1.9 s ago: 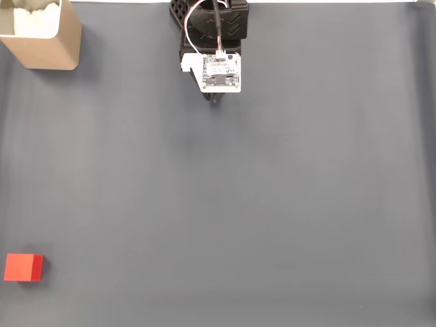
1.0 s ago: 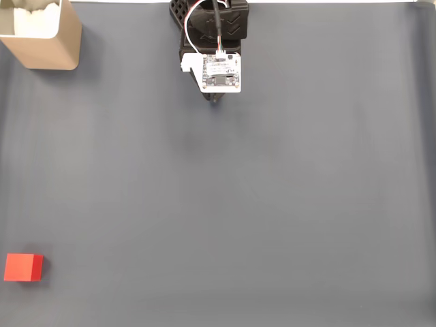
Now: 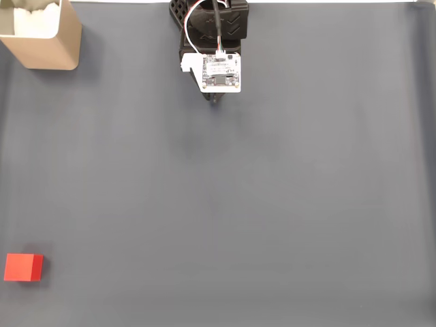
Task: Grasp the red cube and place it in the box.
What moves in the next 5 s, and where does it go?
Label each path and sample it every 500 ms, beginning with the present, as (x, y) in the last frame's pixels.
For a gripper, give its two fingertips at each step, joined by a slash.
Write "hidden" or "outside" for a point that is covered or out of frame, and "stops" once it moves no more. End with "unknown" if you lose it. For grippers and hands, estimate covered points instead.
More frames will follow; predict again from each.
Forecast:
black robot gripper: (208, 99)/(215, 102) (208, 100)/(214, 103) (204, 113)/(211, 116) (193, 119)/(201, 121) (147, 139)/(155, 144) (91, 169)/(97, 175) (49, 207)/(61, 220) (15, 221)/(42, 248) (8, 226)/(45, 264) (6, 236)/(50, 276) (1, 241)/(40, 282)

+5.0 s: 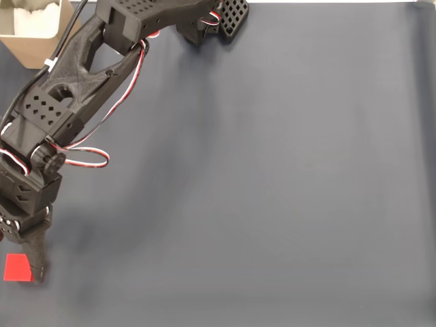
red cube: (24, 267) (24, 267) (24, 267) (24, 268) (24, 268) (25, 269) (30, 272) (36, 274) (37, 275) (36, 274) (34, 270)
black robot gripper: (1, 241)/(40, 282) (0, 245)/(40, 287) (3, 251)/(44, 290) (6, 256)/(48, 294) (8, 260)/(52, 297) (9, 261)/(52, 298) (16, 266)/(61, 302) (22, 268)/(70, 305) (24, 268)/(68, 295) (22, 268)/(56, 292) (20, 264)/(47, 287)

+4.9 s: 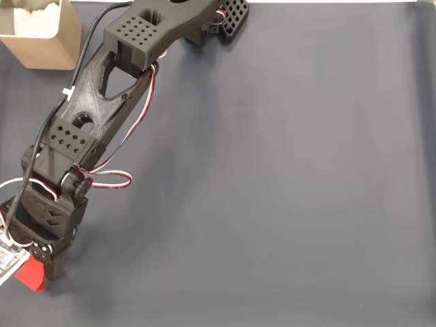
red cube: (34, 272) (33, 262) (33, 252) (29, 230) (11, 161) (2, 102) (7, 56) (11, 10) (13, 1) (16, 2) (26, 7)
black robot gripper: (20, 266)/(47, 290) (20, 256)/(47, 279) (19, 246)/(47, 268) (19, 238)/(47, 260) outside outside outside outside outside (9, 0)/(4, 7) (20, 0)/(14, 14)

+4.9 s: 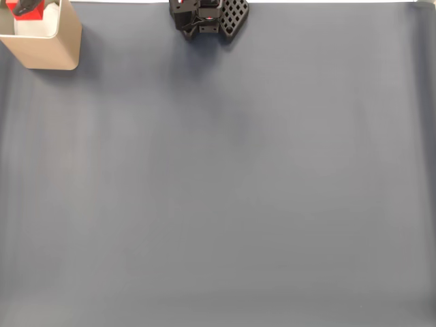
red cube: (26, 7) (28, 9) (31, 11) (36, 19) (42, 28) stops
black robot gripper: (20, 0)/(14, 14) (21, 0)/(15, 15) (23, 0)/(15, 16) (23, 0)/(12, 24) (23, 0)/(9, 33) (21, 0)/(8, 31) (10, 1)/(5, 4) (14, 11)/(12, 20) (77, 56)/(78, 63) (140, 100)/(145, 105) (197, 135)/(206, 137)

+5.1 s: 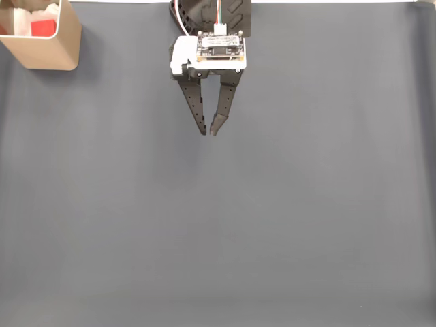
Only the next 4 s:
black robot gripper: (204, 134)/(213, 136) (205, 132)/(213, 133) (199, 131)/(206, 133) (202, 117)/(209, 120) (205, 105)/(212, 108) (205, 101)/(211, 103) stops

